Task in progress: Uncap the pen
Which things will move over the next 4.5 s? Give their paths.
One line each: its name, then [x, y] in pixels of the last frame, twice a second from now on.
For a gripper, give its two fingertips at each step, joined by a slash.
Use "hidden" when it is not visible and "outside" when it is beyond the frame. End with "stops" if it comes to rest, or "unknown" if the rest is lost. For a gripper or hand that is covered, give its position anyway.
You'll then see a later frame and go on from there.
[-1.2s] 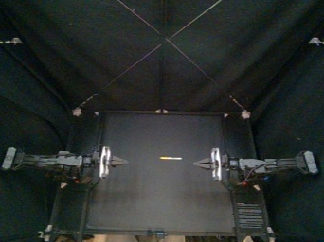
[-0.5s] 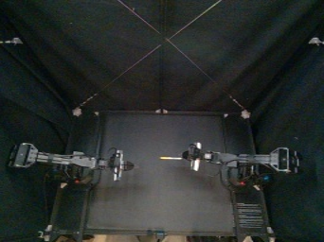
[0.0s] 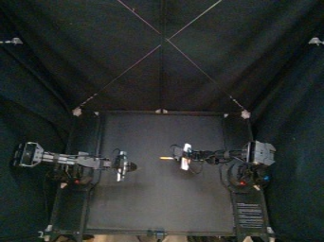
white pen body: [172, 158] [172, 158] [171, 158] [162, 160] [156, 163] [155, 163] [155, 163] [157, 163] [162, 163] [163, 163]
orange pen cap: [164, 158] [164, 156] [163, 156] [153, 159] [147, 162] [146, 162] [145, 162] [143, 162] [138, 162] [136, 162]
robot's left gripper: [139, 168]/[139, 170] [141, 165]/[140, 174] [142, 161]/[141, 172] [142, 159]/[142, 170] [145, 159]/[145, 170] [148, 157]/[148, 168] [148, 160]/[148, 166] [144, 160]/[144, 165] [138, 161]/[138, 165] [137, 161]/[137, 165]
robot's right gripper: [179, 163]/[180, 158] [181, 165]/[183, 156] [182, 165]/[182, 162] [172, 167]/[173, 164] [167, 169]/[167, 166] [166, 170]/[166, 166] [166, 170]/[166, 167] [167, 169]/[167, 166] [172, 169]/[172, 166] [173, 169]/[173, 166]

